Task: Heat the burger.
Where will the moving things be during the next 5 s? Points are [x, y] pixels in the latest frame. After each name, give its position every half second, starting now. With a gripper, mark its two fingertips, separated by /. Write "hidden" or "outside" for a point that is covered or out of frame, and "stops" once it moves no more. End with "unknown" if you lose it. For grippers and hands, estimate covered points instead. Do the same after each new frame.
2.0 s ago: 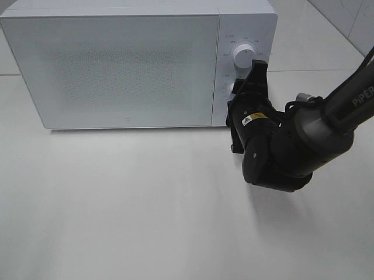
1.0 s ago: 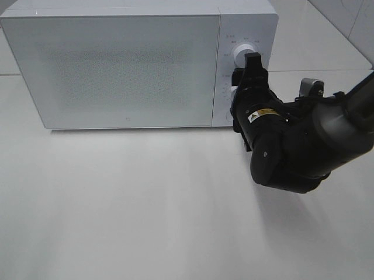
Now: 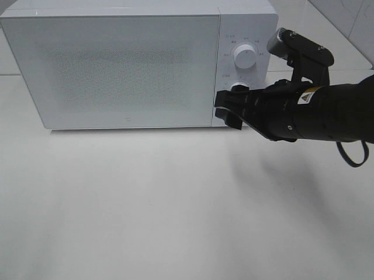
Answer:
black robot gripper: [220, 110]/[238, 94] [259, 124]/[284, 103] [298, 137]/[329, 112] outside outside outside outside outside outside outside [335, 57]/[348, 55]

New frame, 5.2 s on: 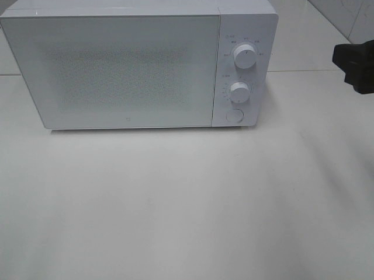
black robot gripper: [335, 57]/[348, 55] [323, 81]/[333, 60] [297, 111]/[306, 80] [255, 138]/[268, 109] [232, 139]/[245, 111] [247, 105]/[256, 125] [249, 114]/[254, 128] [251, 122]/[252, 130] [246, 122]/[246, 128] [239, 117]/[239, 123] [236, 116]/[236, 121]

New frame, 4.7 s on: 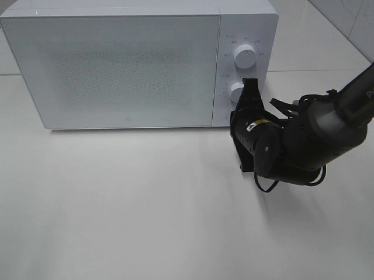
white microwave door: [119, 72] [119, 72] [119, 72] [119, 72] [117, 80] [87, 114] [61, 128] [51, 134] stops
black robot gripper: [236, 116]/[236, 121] [236, 117]/[236, 122] [234, 114]/[234, 119] [234, 113]/[234, 118] [233, 112]/[233, 117] [233, 112]/[233, 117] [234, 107]/[234, 113] [236, 104]/[236, 110] [233, 111]/[236, 114] [226, 115]/[230, 112] [233, 132]/[242, 122]

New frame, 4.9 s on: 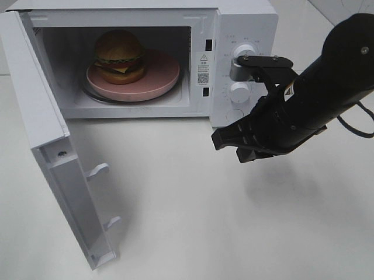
black robot gripper: [231, 128]/[240, 121] [243, 147]/[251, 124] [243, 155]/[247, 115] [227, 144]/[222, 88] [210, 134]/[197, 61] [183, 123]/[168, 52] [161, 116]/[151, 55] [147, 114]/[144, 58] [144, 109]/[142, 67] [143, 103]/[142, 78] [142, 98]/[142, 87]

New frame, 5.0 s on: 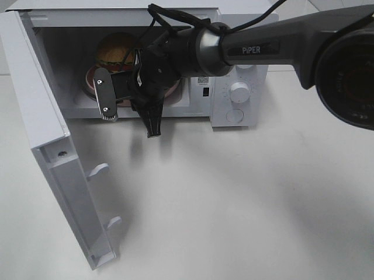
pink plate: [133, 79] [133, 90] [141, 97] [149, 104] [169, 113] [203, 116] [242, 131] [289, 143] [359, 133] [373, 143] hidden
burger: [120, 60] [118, 70] [124, 77] [130, 85] [148, 89] [178, 88] [216, 101] [262, 110] [348, 104] hidden hidden
black robot gripper: [142, 98]/[142, 87] [145, 111]/[145, 100] [158, 119]/[158, 107] [171, 127]/[171, 115] [198, 138]/[198, 126] [236, 149]/[235, 137] [273, 177]/[267, 167] [320, 187]/[317, 174] [373, 169]/[373, 156] [373, 175]/[373, 163] [373, 184]/[373, 174]

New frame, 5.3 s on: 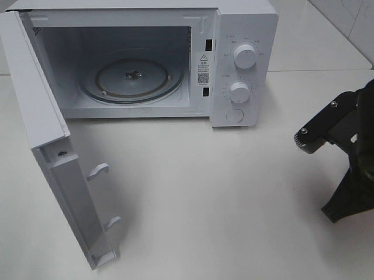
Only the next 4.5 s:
black robot gripper: [373, 190]/[373, 180] [373, 203]/[373, 194] [369, 212]/[372, 202] [357, 209]/[372, 195] [344, 201]/[373, 181] [330, 192]/[373, 166] [349, 205]/[373, 177] outside outside outside

